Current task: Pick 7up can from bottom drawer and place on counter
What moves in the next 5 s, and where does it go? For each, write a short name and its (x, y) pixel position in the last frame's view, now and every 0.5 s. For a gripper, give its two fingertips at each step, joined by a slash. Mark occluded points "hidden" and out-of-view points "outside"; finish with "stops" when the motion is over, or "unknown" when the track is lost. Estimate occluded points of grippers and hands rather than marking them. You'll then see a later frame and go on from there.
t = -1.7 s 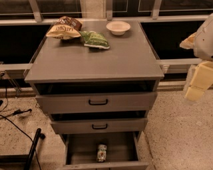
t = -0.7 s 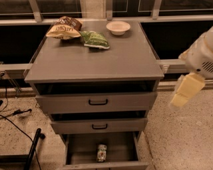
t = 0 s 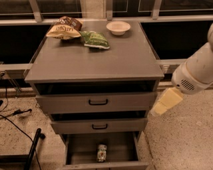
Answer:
robot gripper: (154, 115)/(153, 108) (143, 117)/(142, 112) (135, 122)/(135, 117) (130, 129)/(130, 124) (121, 136)/(122, 132) (113, 140)/(115, 136) (108, 140)/(110, 137) (106, 139)/(107, 136) (106, 138)/(109, 135) (106, 137)/(108, 135) (103, 139)/(106, 137)

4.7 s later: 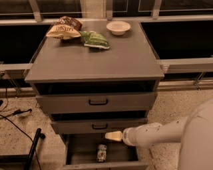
robot gripper: (106, 136)/(108, 135) (102, 140)/(105, 139) (99, 144)/(101, 142) (96, 146)/(99, 145) (97, 147)/(99, 145) (95, 148)/(98, 147) (93, 149)/(96, 148) (90, 150)/(93, 149) (88, 150)/(92, 149) stops

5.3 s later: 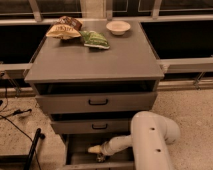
7up soda can: (102, 153) (102, 153) (102, 153) (102, 153) (102, 153) (102, 153) (101, 153) (102, 153) (105, 154) (106, 153) (107, 152)
robot gripper: (89, 150)/(94, 148) (90, 151)/(98, 149) (92, 152)/(102, 149) (94, 152)/(105, 150) (97, 153)/(106, 151) (96, 153)/(106, 152) (95, 153)/(105, 152) (97, 152)/(106, 151) (100, 152)/(109, 150) (100, 152)/(110, 151) (101, 151)/(111, 151)

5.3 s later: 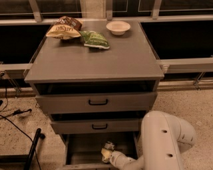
7up soda can: (108, 152) (109, 150) (110, 151) (112, 153) (113, 152) (113, 138) (112, 126) (112, 128) (112, 129) (109, 124) (109, 125)
robot gripper: (102, 151)/(112, 151) (103, 149)/(113, 150) (104, 150)/(116, 152) (105, 152)/(118, 153) (105, 151)/(120, 152) (105, 137)/(118, 137) (104, 125)/(116, 125) (105, 126)/(117, 126) (105, 127)/(117, 127) (102, 122)/(114, 122) (102, 123)/(114, 124)

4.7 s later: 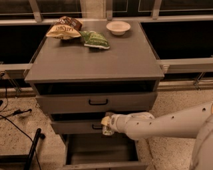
7up soda can: (109, 124) (109, 126) (111, 129) (114, 132) (117, 131) (118, 130) (119, 128) (121, 123) (123, 116) (124, 109) (126, 108)
robot gripper: (102, 122)/(114, 122) (101, 124)/(114, 124) (103, 127)/(116, 128) (105, 129)/(120, 132) (109, 127)/(124, 132) (109, 126)/(125, 131) (110, 124)/(127, 129) (111, 119)/(129, 125) (113, 111)/(132, 118) (113, 104)/(133, 111) (114, 103)/(135, 110)

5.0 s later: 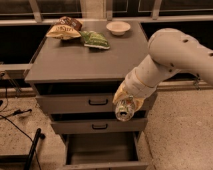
7up soda can: (126, 108) (129, 96) (125, 82) (119, 68) (110, 57) (103, 52) (102, 53) (101, 53) (102, 51) (101, 49) (101, 48)
robot gripper: (114, 103)/(135, 110) (116, 91)/(138, 99) (113, 77)/(135, 85) (106, 62)/(128, 71) (98, 52)/(119, 60) (92, 48)/(111, 55) (91, 49)/(111, 56) (90, 50)/(110, 56) (91, 49)/(110, 54) (92, 48)/(110, 52) (92, 46)/(110, 50)

